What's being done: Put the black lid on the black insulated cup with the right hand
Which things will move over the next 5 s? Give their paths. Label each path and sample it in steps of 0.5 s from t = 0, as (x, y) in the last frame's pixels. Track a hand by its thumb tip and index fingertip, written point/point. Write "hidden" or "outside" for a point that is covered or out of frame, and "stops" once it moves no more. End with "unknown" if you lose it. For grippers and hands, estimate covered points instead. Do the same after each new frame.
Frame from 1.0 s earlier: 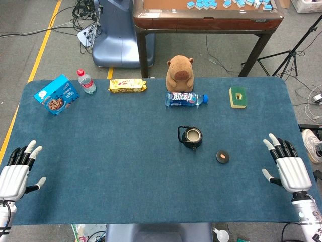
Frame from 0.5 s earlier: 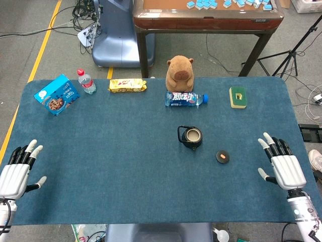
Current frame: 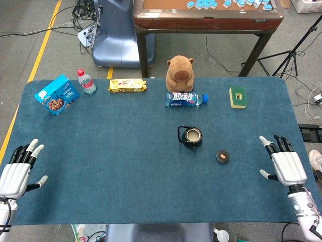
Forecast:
left robot hand: (47, 176)/(43, 146) (45, 175)/(42, 145) (43, 175)/(39, 144) (42, 174)/(38, 143) (41, 174)/(37, 143) (40, 174)/(36, 143) (38, 174)/(33, 144) (37, 175)/(32, 144) (36, 175)/(31, 144) stops
right robot hand: (261, 171)/(260, 137) (258, 168)/(262, 152) (248, 164)/(244, 139) (246, 163)/(244, 146) (240, 162)/(239, 148) (238, 163)/(235, 145) (232, 164)/(228, 146) (228, 165)/(225, 147) (226, 165)/(223, 148) stops

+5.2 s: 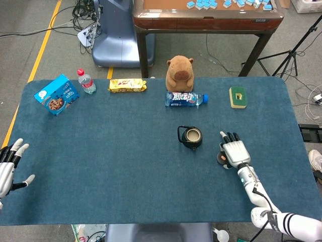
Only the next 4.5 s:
black round lid with orange tab: (223, 158) (222, 155) (219, 148) (210, 139) (201, 134) (195, 133) (194, 134) stops
left robot hand: (34, 175)/(28, 145) (34, 175)/(27, 145) (33, 175)/(27, 144) (30, 174)/(24, 144) (27, 174)/(19, 144) (23, 175)/(16, 144) (22, 175)/(14, 144) (22, 175)/(15, 144) (30, 172)/(25, 141) (41, 169)/(40, 137)
right robot hand: (224, 166)/(222, 150) (223, 163)/(221, 147) (219, 157)/(217, 140) (210, 147)/(208, 131) (202, 142)/(200, 125) (196, 140)/(194, 124) (195, 141)/(192, 124) (199, 140)/(195, 120) (223, 143)/(220, 121) (257, 157)/(257, 133)

